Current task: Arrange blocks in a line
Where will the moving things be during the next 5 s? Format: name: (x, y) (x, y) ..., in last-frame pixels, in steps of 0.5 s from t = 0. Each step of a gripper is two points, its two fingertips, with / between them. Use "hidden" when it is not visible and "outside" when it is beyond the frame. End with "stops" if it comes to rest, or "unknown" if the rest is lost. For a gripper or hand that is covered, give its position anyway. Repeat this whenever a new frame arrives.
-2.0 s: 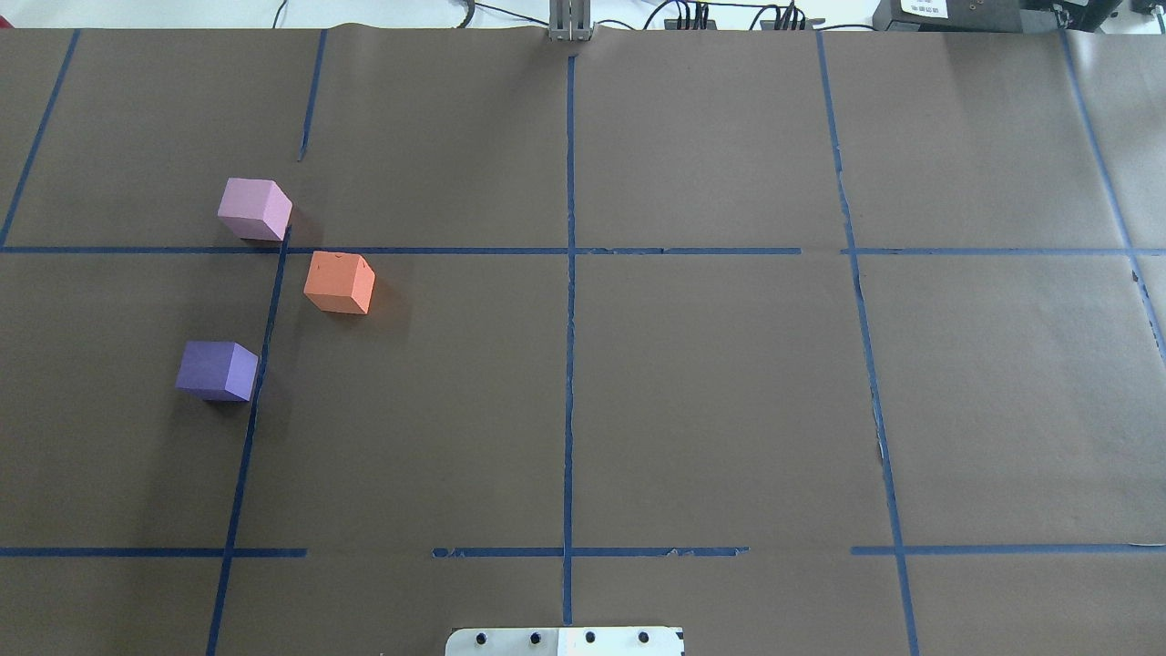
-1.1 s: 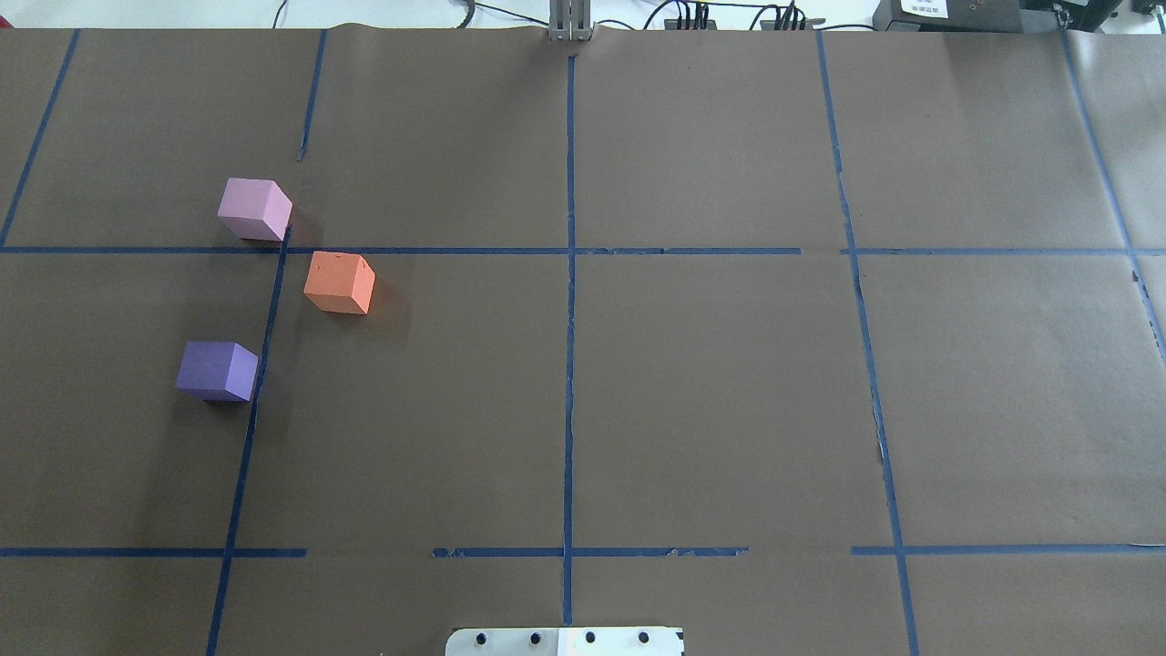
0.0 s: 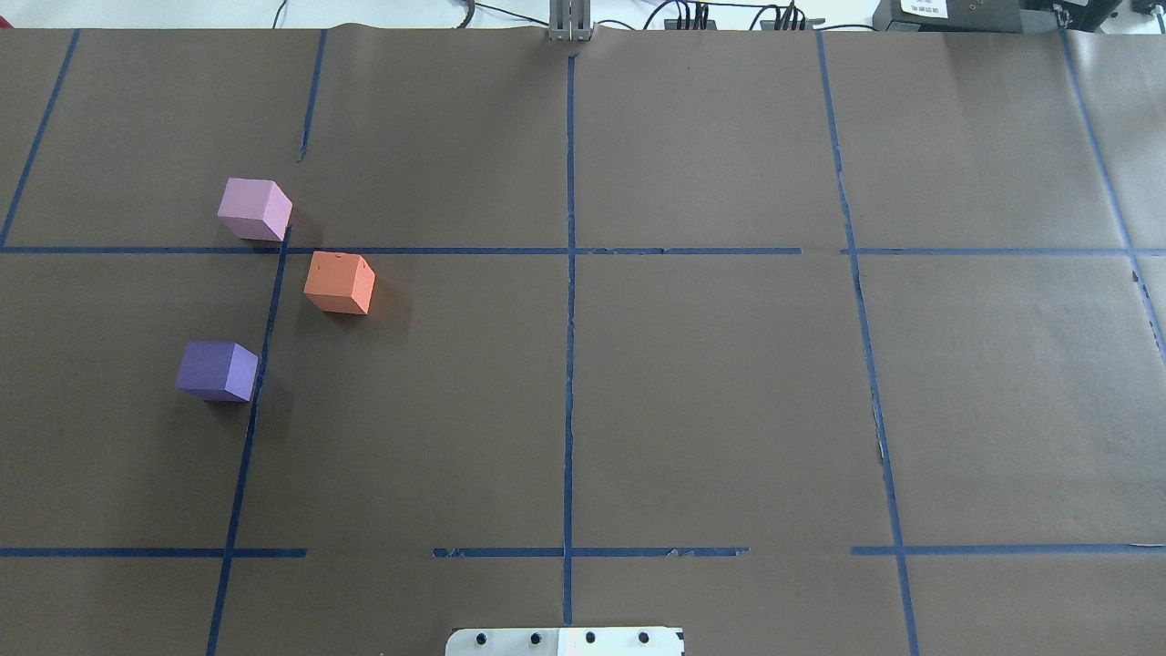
robot's left gripper: outside (64, 225)/(131, 227) (224, 256)/(286, 264) (282, 284)/(344, 293) (280, 281)/(342, 288) (291, 270)/(354, 275) (298, 269)/(360, 274) (305, 271)/(367, 276) (309, 280)/(371, 285) (309, 284)/(367, 289) (317, 276)/(357, 278)

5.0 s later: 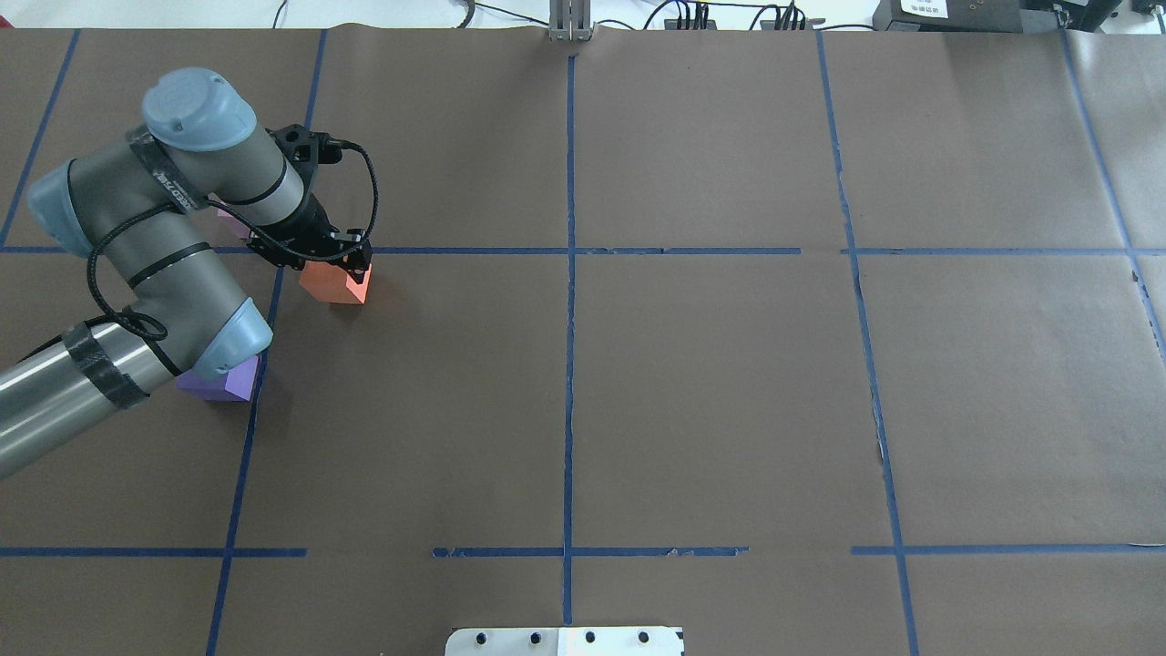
orange block: (335, 273) (253, 219) (175, 229) (172, 244) (189, 254) (209, 272) (222, 279) (228, 282) stops
robot's left gripper: (317, 275)/(357, 278) (231, 213)/(275, 216) (155, 230)/(200, 236) (155, 243)/(199, 249) (173, 253)/(214, 258) (195, 273)/(235, 279) (208, 279)/(247, 285) (211, 283)/(250, 288) stops

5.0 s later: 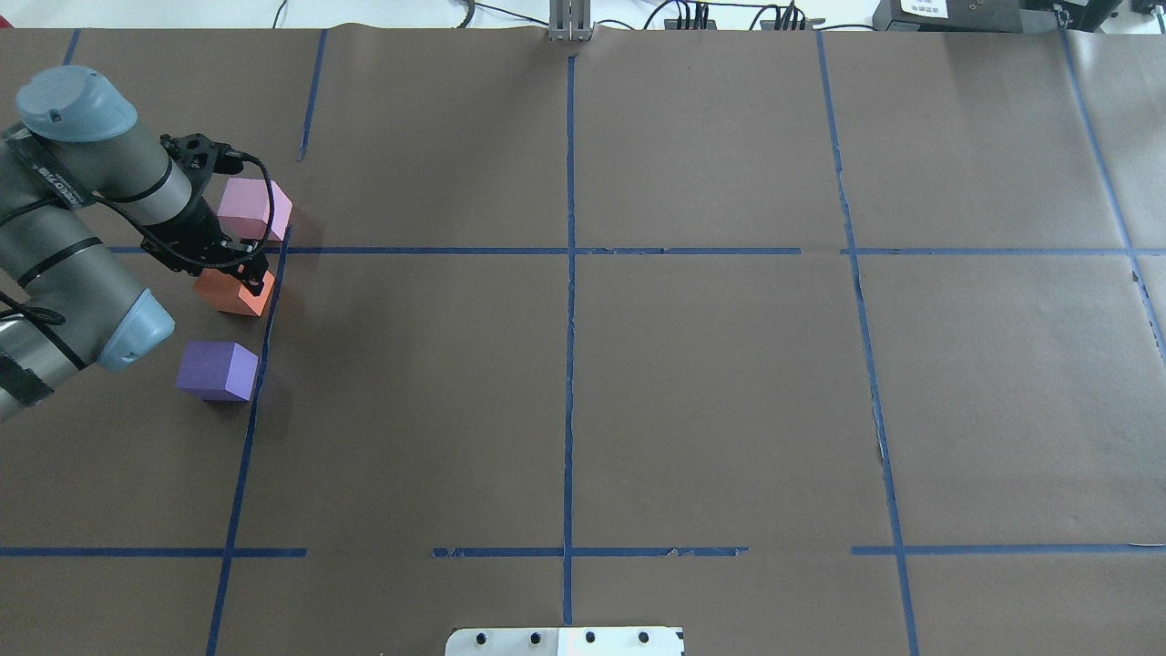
robot's left gripper: (219, 286)/(257, 292) (217, 284)/(261, 291) (206, 280)/(266, 289) (204, 274)/(265, 283) (199, 270)/(260, 279) (171, 257)/(235, 266) (52, 236)/(123, 242) outside outside outside outside

